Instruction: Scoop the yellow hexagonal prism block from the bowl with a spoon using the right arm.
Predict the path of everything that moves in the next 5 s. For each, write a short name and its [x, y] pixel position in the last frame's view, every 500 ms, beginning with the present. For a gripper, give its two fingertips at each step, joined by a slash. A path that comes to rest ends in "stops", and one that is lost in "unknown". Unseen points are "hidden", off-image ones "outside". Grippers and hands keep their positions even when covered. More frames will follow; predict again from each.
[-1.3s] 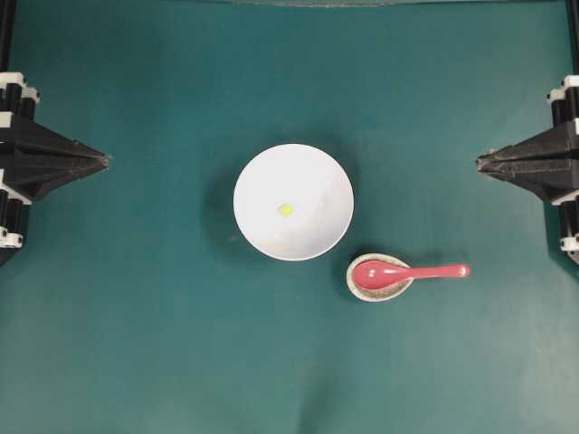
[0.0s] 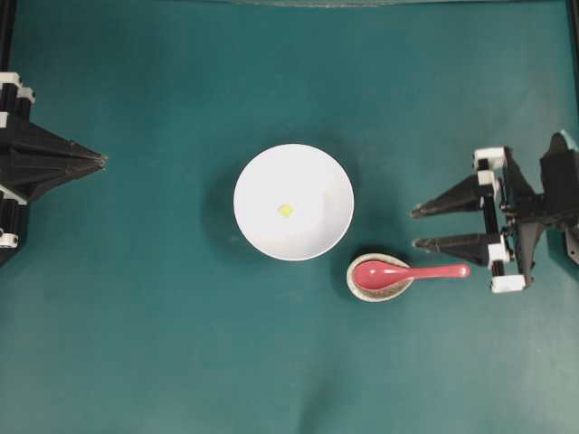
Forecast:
red spoon: [405, 274] [405, 274] [405, 274] [405, 274] [402, 273] [393, 266] [376, 226] [355, 185] [335, 195] [329, 202] [315, 205]
robot's left gripper: [91, 161]/[91, 171] [92, 162]/[91, 171] [94, 163]/[93, 172] [94, 164]/[94, 173] [94, 163]/[94, 173] [96, 164]/[95, 174] [100, 168]/[99, 177] stops
robot's right gripper: [424, 256]/[417, 203] [432, 284]/[426, 234] [431, 295]/[426, 248] [426, 298]/[421, 252] [425, 289]/[422, 259] [424, 285]/[420, 252] [400, 248]/[399, 214] [374, 196]/[378, 165] [350, 202]/[353, 172] [344, 215]/[348, 186] [328, 218]/[332, 189]

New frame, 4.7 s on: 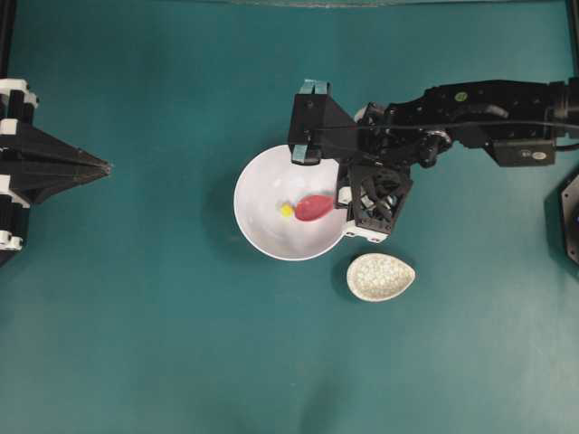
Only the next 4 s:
red spoon: [327, 204] [309, 205] [299, 196] [289, 190] [286, 184] [282, 181] [283, 176] [292, 171] [308, 168]
yellow hexagonal block: [286, 210] [272, 202] [262, 193] [251, 187] [245, 182] [245, 182] [243, 176] [255, 171] [276, 167]
robot's right gripper: [339, 215]/[343, 186] [318, 214]/[322, 185] [307, 204]/[310, 174] [298, 199]/[301, 168] [295, 194]/[298, 163] [290, 191]/[293, 160] [291, 187]/[294, 153] [324, 191]/[324, 151] [337, 190]/[337, 150]

